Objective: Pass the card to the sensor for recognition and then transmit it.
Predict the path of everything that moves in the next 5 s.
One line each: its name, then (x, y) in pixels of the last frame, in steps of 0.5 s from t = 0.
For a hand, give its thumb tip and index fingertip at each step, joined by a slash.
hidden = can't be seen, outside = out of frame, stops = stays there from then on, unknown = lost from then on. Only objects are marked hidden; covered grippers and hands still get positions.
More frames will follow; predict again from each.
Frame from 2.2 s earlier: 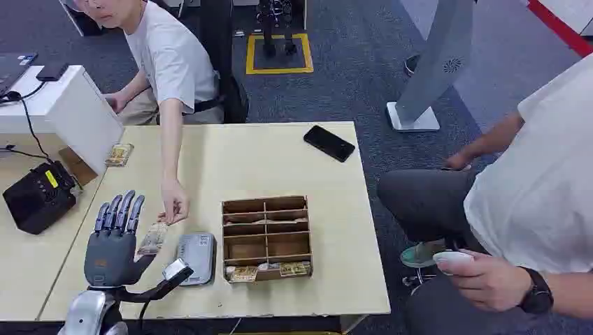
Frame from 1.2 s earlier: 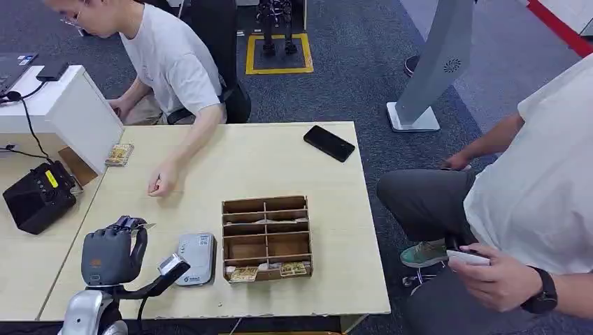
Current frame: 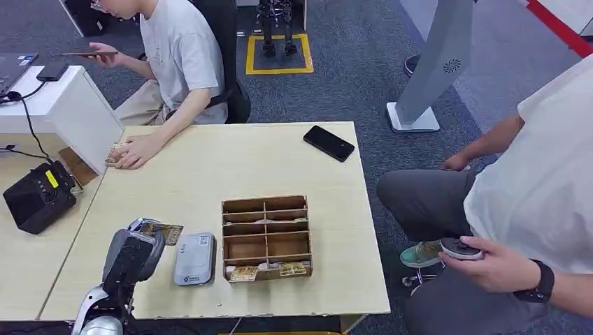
yellow printed card: (162, 233) (171, 237) (182, 242) (187, 245) (184, 247) (181, 249) (181, 250) (181, 250) (182, 252) (180, 248) (162, 223)
dark smartphone: (90, 54) (91, 53) (95, 54) (96, 54) (97, 53) (100, 52) (102, 58) (105, 64) (108, 71) stops
white handheld controller: (461, 249) (450, 238) (441, 238) (437, 243) (435, 250) (432, 257) (430, 259) (431, 258) (442, 248) (455, 238) (478, 228)
robot hand: (158, 233)/(156, 222) (167, 237)/(166, 225) (177, 240)/(178, 229) (182, 242)/(183, 233) (181, 245)/(182, 236) (179, 247)/(178, 237) (179, 248)/(177, 238) (179, 249)/(176, 239) (181, 251)/(178, 241) (178, 247)/(174, 238) (159, 221)/(148, 215)
left person's right-side hand: (117, 150)/(113, 164) (109, 153)/(108, 164) (106, 154)/(106, 165) (107, 152)/(105, 164) (107, 152)/(103, 164) (106, 154)/(102, 165) (105, 154)/(102, 165) (105, 153)/(103, 165) (108, 153)/(107, 164) (109, 151)/(109, 162) (106, 146)/(107, 160)
left person's left-side hand: (90, 44)/(87, 56) (93, 42)/(90, 56) (101, 40)/(94, 57) (107, 39)/(96, 57) (108, 39)/(97, 56) (107, 40)/(97, 56) (101, 48)/(98, 62) (96, 55)/(99, 68) (97, 60)/(101, 74) (98, 62)/(102, 78) (103, 57)/(101, 75)
right person's watch-wearing hand: (461, 239)/(440, 255) (450, 228)/(430, 244) (441, 227)/(421, 242) (436, 233)/(418, 247) (434, 240)/(417, 254) (431, 247)/(416, 263) (429, 249)/(415, 266) (430, 249)/(416, 265) (442, 239)/(422, 253) (456, 227)/(431, 241) (479, 211)/(452, 229)

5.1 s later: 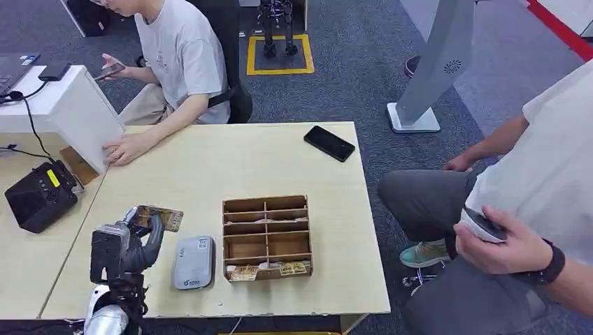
yellow printed card: (158, 218) (122, 187) (113, 162) (118, 152) (129, 155) (125, 141) (119, 147) stops
dark smartphone: (108, 72) (111, 93) (115, 108) (116, 110) hidden (94, 66) (89, 56) (93, 52) (95, 49) stops
white handheld controller: (483, 226) (425, 215) (404, 215) (412, 221) (449, 216) (557, 153) (572, 162) (554, 183) (532, 193) (505, 201) (490, 201)
robot hand: (156, 216)/(143, 210) (120, 186)/(102, 181) (115, 164)/(100, 156) (121, 155)/(111, 145) (132, 163)/(106, 129) (157, 192)/(124, 135) (206, 241)/(202, 180) (219, 269)/(221, 216) (219, 298)/(231, 254) (222, 320)/(246, 283) (226, 316)/(248, 276)
left person's right-side hand: (105, 145)/(107, 160) (125, 138)/(126, 153) (132, 140)/(135, 153) (135, 147)/(135, 156) (151, 147)/(148, 154) (129, 133)/(127, 143) (125, 135)/(124, 146) (125, 136)/(124, 148) (121, 136)/(122, 149) stops
left person's left-side hand: (104, 56)/(101, 75) (104, 79)/(108, 95) (106, 95)/(114, 109) (107, 98)/(114, 110) (92, 77)/(98, 92) (85, 57)/(90, 70) (91, 47)/(87, 60) (96, 42)/(92, 56) (97, 40)/(91, 53) (105, 38)/(92, 52) (107, 39)/(94, 54)
right person's watch-wearing hand: (484, 208)/(456, 227) (420, 200)/(399, 217) (398, 202)/(379, 217) (408, 208)/(387, 222) (451, 203)/(423, 212) (548, 140)/(542, 161) (560, 147)/(557, 170) (540, 170)/(541, 191) (517, 182)/(522, 200) (491, 192)/(497, 208) (479, 193)/(479, 205)

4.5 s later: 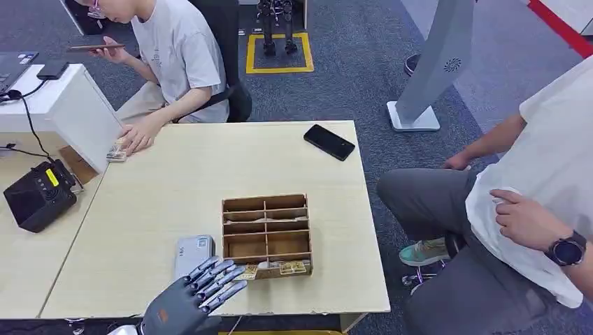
dark smartphone: (95, 47) (97, 49) (99, 52) (101, 54) (102, 55) (108, 72) (112, 87) (103, 68) (96, 57) stops
white handheld controller: (505, 201) (490, 201) (475, 201) (461, 201) (454, 206) (462, 199) (473, 192) (476, 187) (472, 187) (467, 188) (462, 190)
robot hand: (222, 320)/(246, 283) (226, 316)/(248, 276) (230, 312)/(251, 268) (233, 308)/(253, 261) (233, 296)/(248, 247) (231, 290)/(241, 238) (229, 288)/(237, 235) (236, 294)/(245, 240) (236, 294)/(245, 240) (240, 297)/(249, 242) (244, 296)/(253, 242)
left person's left-side hand: (105, 38)/(92, 52) (107, 39)/(94, 54) (108, 39)/(95, 56) (110, 40)/(97, 58) (102, 43)/(97, 60) (90, 70)/(97, 81) (95, 81)/(104, 91) (98, 54)/(99, 71) (109, 45)/(95, 61) stops
right person's watch-wearing hand: (491, 192)/(497, 208) (479, 193)/(479, 205) (468, 194)/(461, 201) (456, 195)/(444, 198) (455, 201)/(437, 204) (462, 194)/(445, 195) (474, 188)/(454, 187) (477, 184)/(459, 182) (473, 184)/(454, 183) (468, 185)/(450, 184) (465, 186)/(446, 186)

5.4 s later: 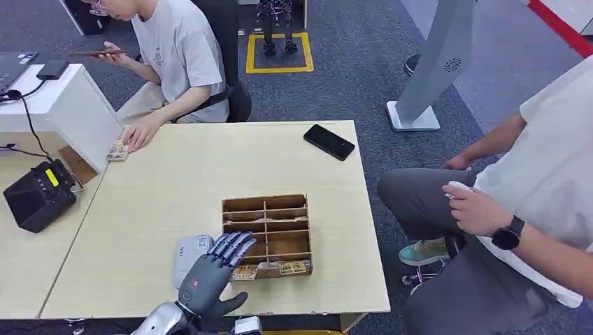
yellow printed card: (244, 273) (244, 273) (244, 273) (244, 276) (244, 275) (244, 275) (175, 207) (75, 126) (62, 115) (81, 127) (88, 128)
wooden compartment organizer: (267, 239) (267, 239) (267, 239) (264, 241) (263, 247) (262, 253) stops
dark smartphone: (96, 53) (97, 52) (97, 52) (98, 53) (99, 55) (101, 58) (101, 61) (105, 65) (106, 69) (99, 69) (96, 65)
white handheld controller: (459, 192) (459, 192) (461, 194) (461, 195) hidden hidden hidden (454, 156) (430, 165) (443, 167) (465, 187)
robot hand: (246, 294)/(255, 241) (246, 295)/(256, 241) (245, 295)/(254, 242) (241, 282)/(248, 271) (241, 278)/(244, 266) (242, 275)/(239, 261) (169, 208)/(173, 196) (71, 125)/(79, 116) (67, 112)/(67, 99) (86, 125)/(85, 112) (92, 126)/(91, 114)
left person's right-side hand: (124, 142)/(129, 151) (124, 142)/(129, 151) (125, 142)/(129, 151) (125, 138)/(126, 148) (125, 139)/(127, 149) (126, 140)/(128, 150) (136, 138)/(136, 149) (157, 129)/(154, 143) (141, 113)/(140, 137) (102, 109)/(103, 134) (103, 126)/(100, 133)
left person's left-side hand: (105, 43)/(95, 56) (111, 43)/(94, 56) (109, 43)/(94, 56) (105, 47)/(95, 57) (106, 47)/(96, 59) (106, 46)/(97, 62) (106, 49)/(99, 64) (108, 53)/(102, 68) (109, 56)/(100, 72) (98, 56)/(95, 73) (95, 52)/(91, 69)
right person's watch-wearing hand: (462, 188)/(443, 188) (462, 189)/(443, 189) (465, 191)/(447, 192) (465, 192)/(448, 193) outside outside outside (460, 152)/(433, 158) (438, 160)/(408, 167) (449, 163)/(419, 168) (472, 181)/(439, 185)

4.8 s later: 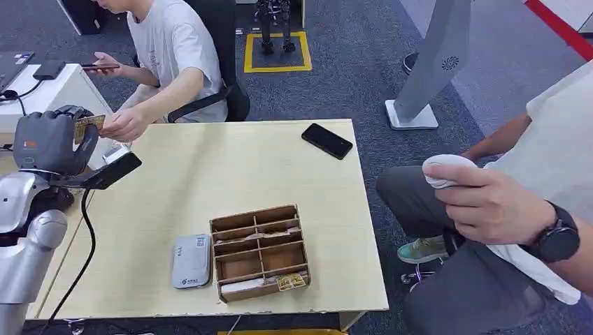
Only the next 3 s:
yellow printed card: (88, 128) (89, 128) (113, 139) (121, 143) (121, 145) (120, 147) (118, 149)
dark smartphone: (96, 67) (95, 63) (92, 60) (91, 54) (92, 50) stops
white handheld controller: (450, 171) (487, 210) (539, 254) hidden hidden hidden hidden
robot hand: (92, 127)/(91, 114) (92, 126)/(92, 114) (94, 144)/(70, 91) (67, 159)/(32, 96) outside outside outside
left person's right-side hand: (103, 125)/(100, 133) (104, 126)/(101, 133) (120, 136)/(121, 141) (130, 137)/(130, 145) (132, 137)/(132, 146) (130, 139)/(131, 146) (128, 140)/(129, 147)
left person's left-side hand: (95, 53)/(92, 70) (95, 50)/(89, 66) (99, 47)/(86, 63) (105, 43)/(87, 57) (107, 41)/(89, 54) stops
right person's watch-wearing hand: (456, 167)/(424, 169) (495, 204)/(462, 208) (550, 250)/(516, 256) outside outside outside outside

